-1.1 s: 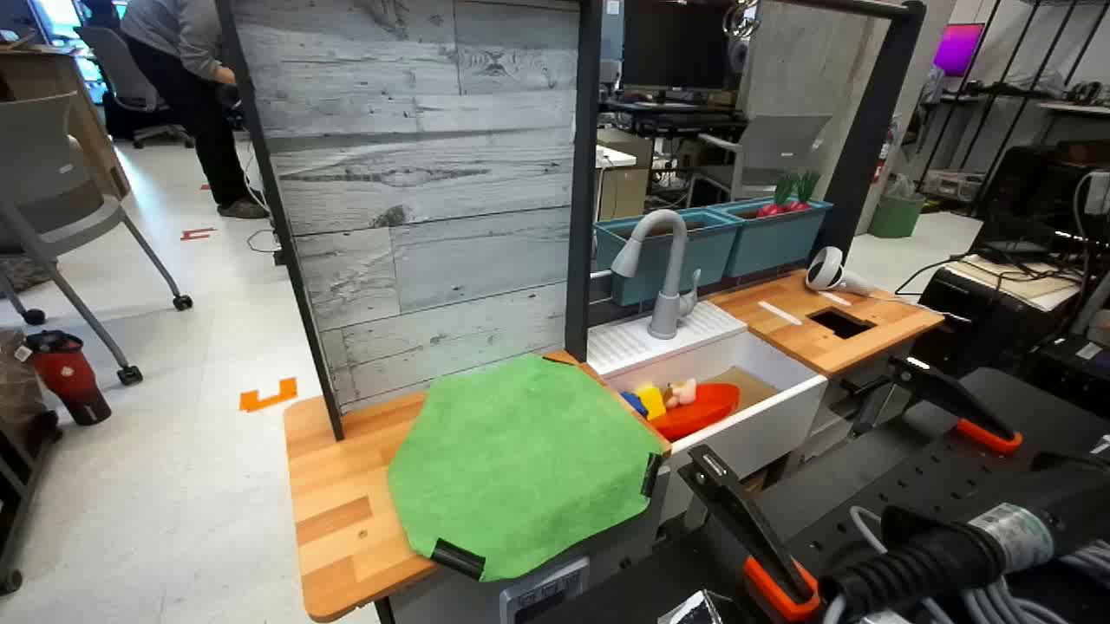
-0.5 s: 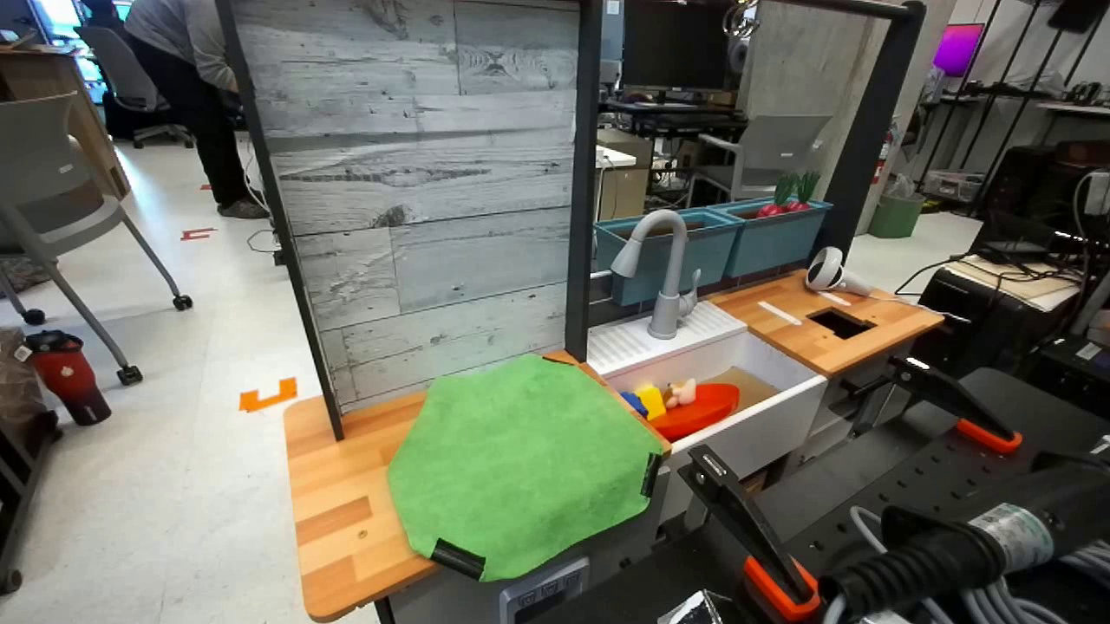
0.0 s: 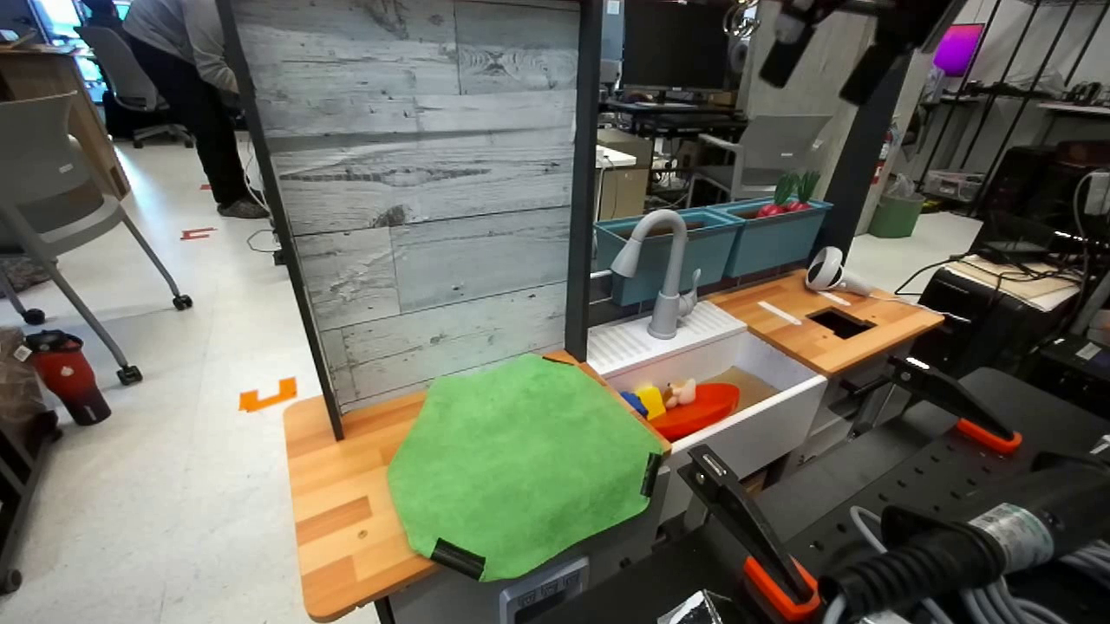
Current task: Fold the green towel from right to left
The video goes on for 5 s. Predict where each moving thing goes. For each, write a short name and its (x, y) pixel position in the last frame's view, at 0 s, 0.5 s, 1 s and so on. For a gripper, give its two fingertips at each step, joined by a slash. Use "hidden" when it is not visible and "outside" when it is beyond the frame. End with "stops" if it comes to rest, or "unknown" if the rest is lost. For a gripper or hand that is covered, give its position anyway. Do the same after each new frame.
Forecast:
green towel: (520, 465) (520, 465) (520, 465) (520, 465) (520, 465) (520, 465) (520, 465) (523, 463) (538, 457) (557, 450) (558, 449)
gripper: (849, 100)/(776, 84) (701, 185)/(625, 179) (684, 204)/(611, 199) (684, 253)/(615, 258) (642, 308)/(578, 317) (624, 336)/(564, 347) (619, 359)/(561, 371) (623, 377)/(566, 389) (614, 388)/(580, 395) (611, 387)/(607, 388) (610, 384)/(606, 386)

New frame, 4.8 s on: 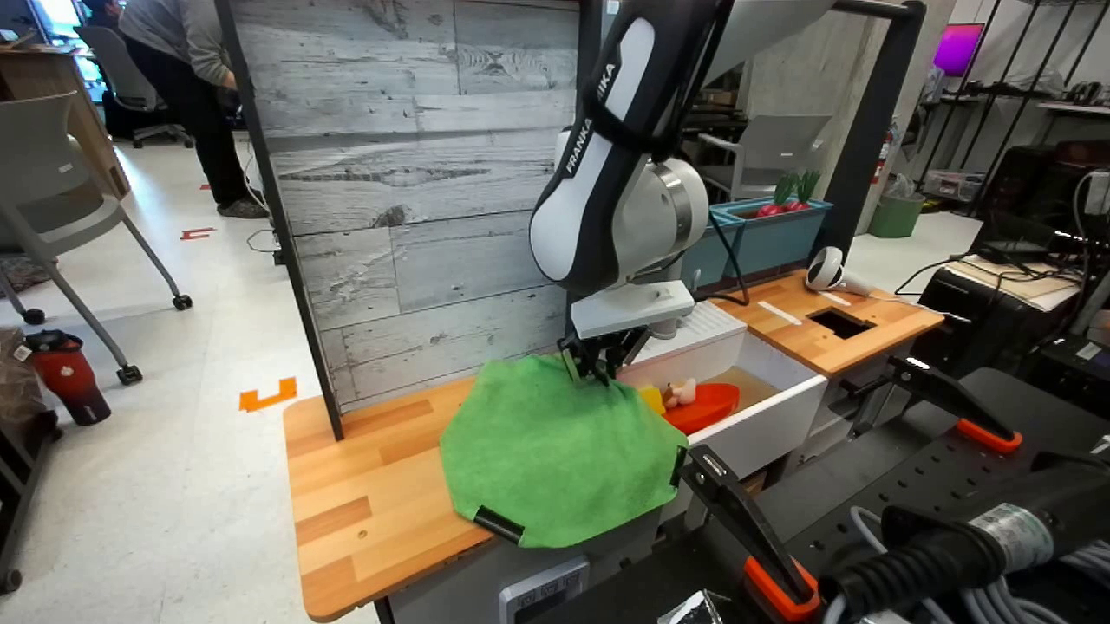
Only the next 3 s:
green towel: (560, 449) (554, 449) (537, 449) (535, 469) (539, 482) stops
gripper: (610, 386)/(607, 388) (573, 370)/(569, 372) (516, 346)/(511, 348) (515, 404)/(510, 407) (535, 477)/(531, 480) (542, 460)/(511, 483) (535, 384)/(469, 420)

